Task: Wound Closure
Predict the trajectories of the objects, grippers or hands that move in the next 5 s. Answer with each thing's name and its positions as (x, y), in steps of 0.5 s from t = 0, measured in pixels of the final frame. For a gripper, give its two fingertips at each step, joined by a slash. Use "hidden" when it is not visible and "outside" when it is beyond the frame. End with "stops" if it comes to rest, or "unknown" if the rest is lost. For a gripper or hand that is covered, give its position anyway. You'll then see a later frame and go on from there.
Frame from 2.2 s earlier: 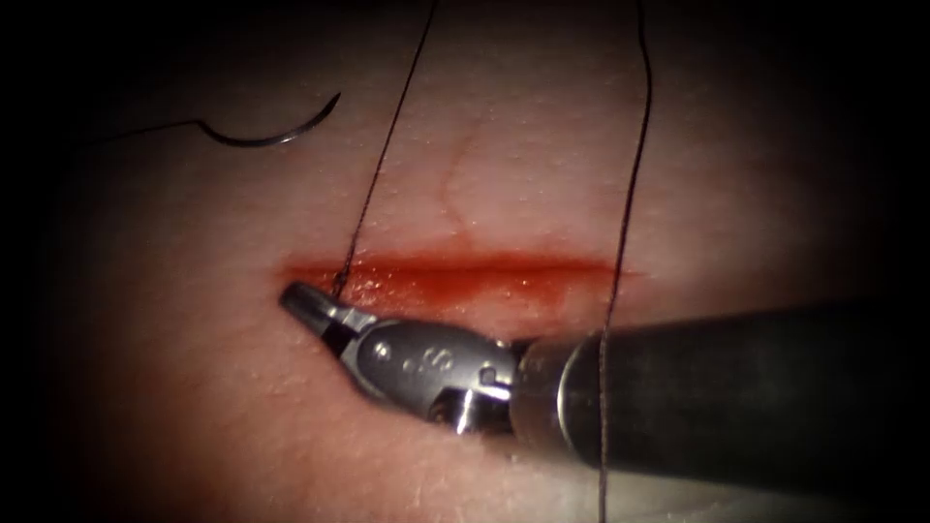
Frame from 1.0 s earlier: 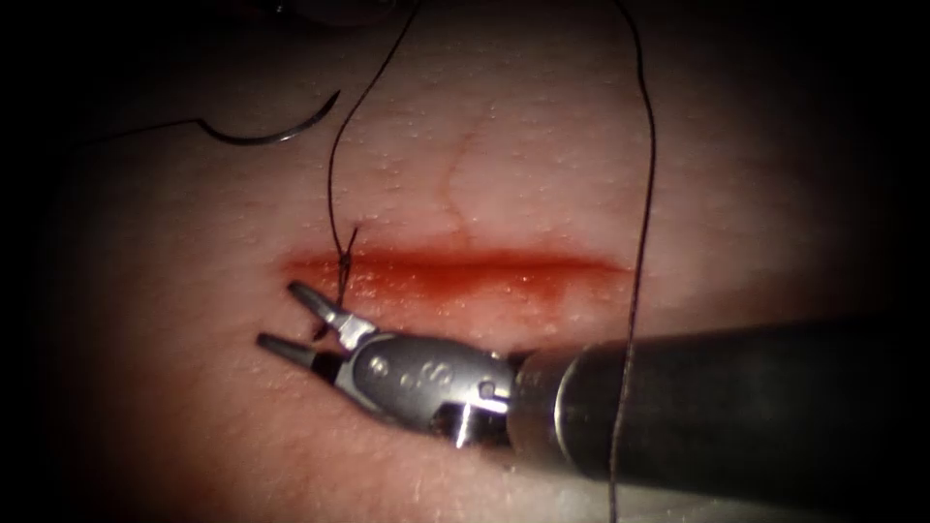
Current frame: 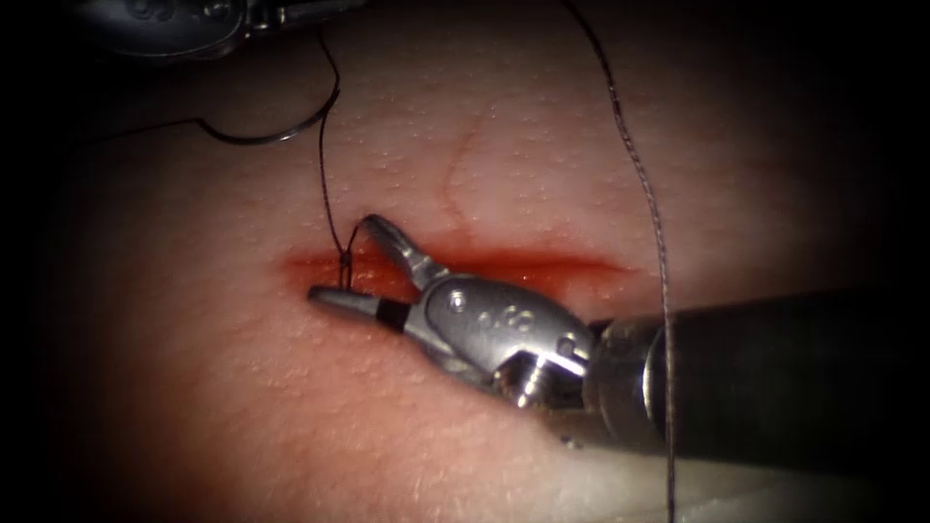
long black suture thread: (593, 177) (607, 174) (619, 174) (620, 174) (619, 174) (618, 153) (641, 157) (743, 269) (782, 297) (785, 282) (784, 280)
short black suture piece: (350, 295) (357, 298) (367, 303) (369, 301) (368, 298) (366, 296) (365, 293) (365, 293) (365, 293) (365, 293) hidden
left gripper: (363, 0)/(366, 6) (320, 0)/(323, 3) (320, 0)/(323, 4) (339, 0)/(342, 7) (346, 0)/(348, 11) (352, 19)/(357, 37) (409, 67)/(413, 92) (635, 198)/(633, 222) (749, 237)/(736, 262) (769, 202)/(722, 281) (693, 185)/(635, 347)
right gripper: (365, 218)/(310, 293) (360, 187)/(308, 257) (325, 185)/(277, 256) (309, 176)/(263, 249) (293, 170)/(248, 241) (328, 152)/(281, 223) (412, 119)/(364, 191) (615, 46)/(569, 113) (697, 2)/(650, 58) (694, 2)/(640, 69) (682, 9)/(624, 73)

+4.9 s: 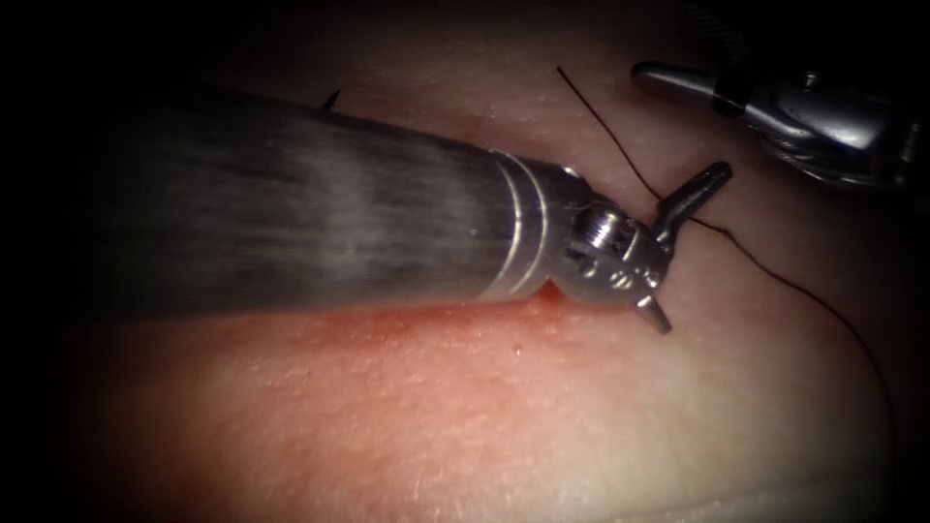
short black suture piece: hidden hidden (365, 291) (365, 291) (362, 291) (350, 289) (339, 284) (328, 279) (322, 279) (322, 282) (301, 326)
left gripper: (728, 169)/(667, 330) (551, 251)/(507, 417) (336, 272)/(355, 398) (375, 272)/(391, 341) (377, 273)/(387, 330) (357, 286)/(360, 299) (340, 277)/(342, 292) (326, 272)/(328, 285) (321, 273)/(324, 287) (322, 276)/(325, 292) (303, 319)/(306, 335)
right gripper: (690, 9)/(632, 73) (648, 12)/(591, 76) (567, 81)/(523, 169) (537, 131)/(499, 220) (529, 136)/(491, 226) (486, 160)/(454, 252) (363, 203)/(350, 297) (299, 216)/(295, 309) (267, 219)/(268, 307) (250, 221)/(255, 306) (308, 200)/(307, 289)

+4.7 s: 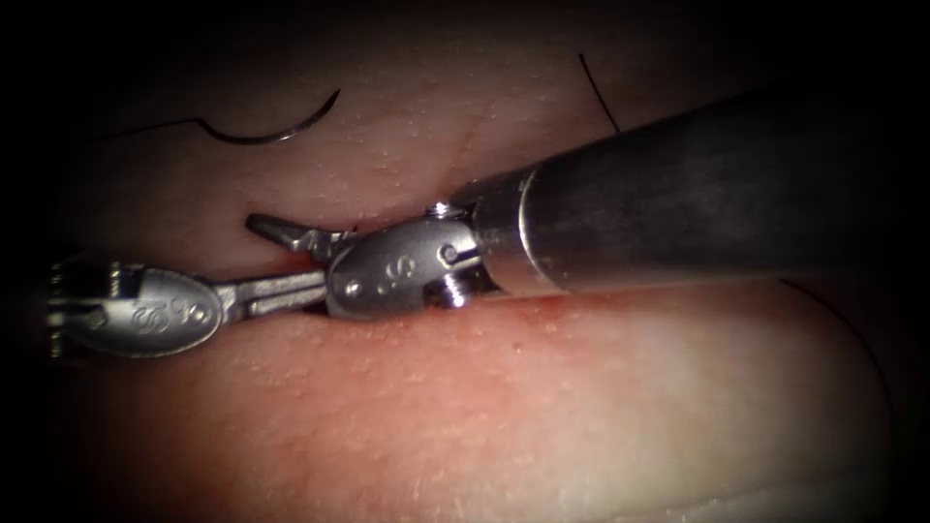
short black suture piece: (323, 283) (287, 355) (251, 426) (228, 452) (211, 445) (203, 441) stops
left gripper: (323, 278)/(325, 293) (290, 346)/(293, 363) (257, 415)/(260, 433) (234, 420)/(243, 477) (187, 396)/(207, 486) (185, 310)/(221, 415) (223, 177)/(282, 298) (260, 69)/(334, 200) (287, 60)/(345, 177) (307, 51)/(354, 156) (301, 47)/(350, 147)
right gripper: (247, 221)/(253, 305) (348, 186)/(343, 278) (449, 152)/(433, 251) (504, 180)/(492, 230) (510, 196)/(491, 263) (520, 184)/(495, 273) (538, 177)/(521, 247) (552, 172)/(542, 227) (550, 175)/(540, 229) (548, 177)/(538, 231) (543, 178)/(532, 232)

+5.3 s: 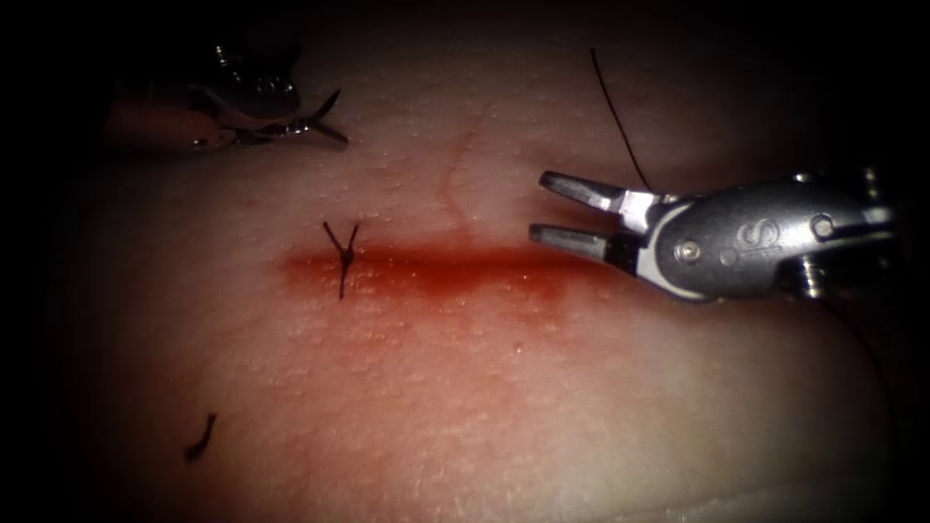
curved suture needle: (273, 131) (273, 131) (273, 131) (273, 131) (274, 131) (275, 132) (276, 134) (279, 128) (290, 117) (310, 121) (330, 126)
left gripper: (298, 45)/(347, 141) (310, 46)/(359, 142) (310, 48)/(358, 143) (296, 50)/(343, 144) (299, 47)/(347, 141) (303, 51)/(351, 135) (304, 76)/(342, 137) (321, 106)/(337, 142) (336, 125)/(338, 139) (357, 139)/(356, 156) (377, 153)/(373, 174)
right gripper: (541, 179)/(529, 232) (534, 179)/(523, 234) (527, 179)/(516, 235) (519, 180)/(508, 236) (517, 182)/(506, 238) (509, 185)/(499, 240) (501, 187)/(491, 242) (496, 188)/(486, 244) (504, 180)/(492, 242) (529, 163)/(513, 237) (554, 146)/(533, 232)

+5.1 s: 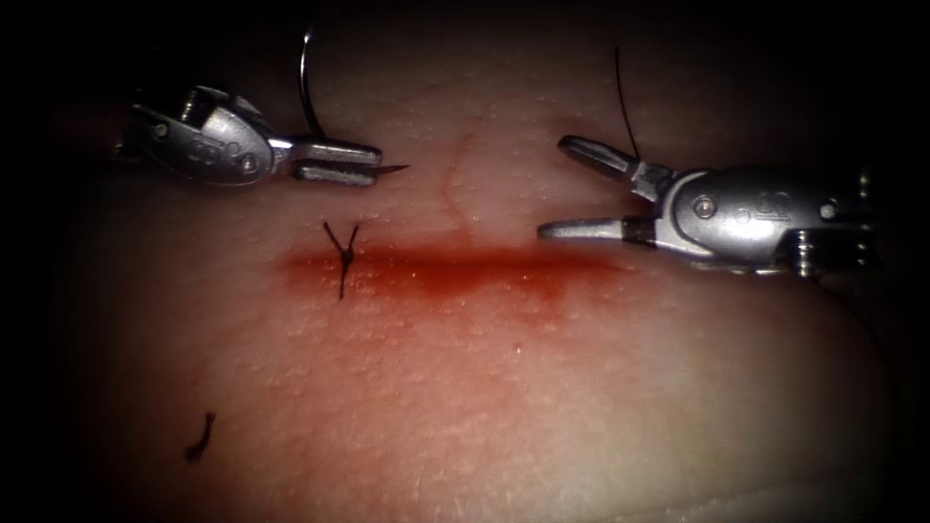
curved suture needle: (334, 126) (375, 163) (407, 196) (421, 213) (424, 218) (426, 221) (420, 209) (439, 194) (474, 208) (496, 235) (498, 240)
long black suture thread: (785, 269) (567, 269) (480, 269) (480, 269) (480, 269) (480, 269) (480, 267) (483, 265) (488, 266) stops
left gripper: (381, 155)/(376, 177) (419, 208)/(414, 231) (447, 255)/(440, 277) (460, 277)/(453, 299) (465, 283)/(458, 305) (468, 289)/(460, 309) (472, 276)/(455, 319) (415, 201)/(391, 332) (365, 168)/(356, 280) (348, 184)/(356, 237) (371, 222)/(376, 262)
right gripper: (559, 142)/(538, 231) (531, 131)/(522, 201) (482, 119)/(481, 180) (435, 123)/(439, 184) (407, 135)/(414, 195) (383, 143)/(391, 202) (374, 150)/(380, 183) (404, 145)/(404, 159) (445, 148)/(442, 164) (469, 165)/(466, 184) (472, 166)/(469, 185)

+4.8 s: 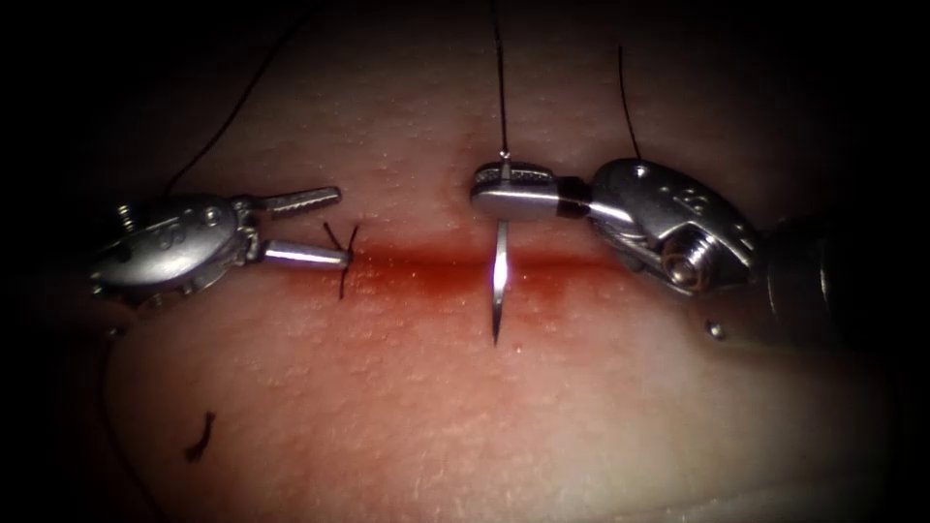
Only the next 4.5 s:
curved suture needle: (501, 248) (490, 218) (457, 162) (413, 159) (417, 162) (417, 175) (411, 219) (408, 256) (408, 273) (409, 287)
long black suture thread: (491, 270) (485, 268) (477, 264) (466, 266) (465, 268) (464, 273) (459, 290) (459, 299) (459, 305) (460, 310)
left gripper: (340, 193)/(350, 260) (404, 254)/(405, 269) (416, 272)/(418, 290) (425, 281)/(429, 308) (424, 289)/(430, 318) (421, 296)/(427, 329) (408, 307)/(412, 344) (394, 327)/(398, 365) stops
right gripper: (474, 177)/(471, 196) (467, 143)/(462, 162) (440, 94)/(434, 112) (394, 98)/(388, 122) (397, 103)/(391, 129) (396, 118)/(391, 145) (389, 168)/(385, 194) (390, 205)/(384, 230) (392, 222)/(385, 248) (395, 236)/(387, 264)

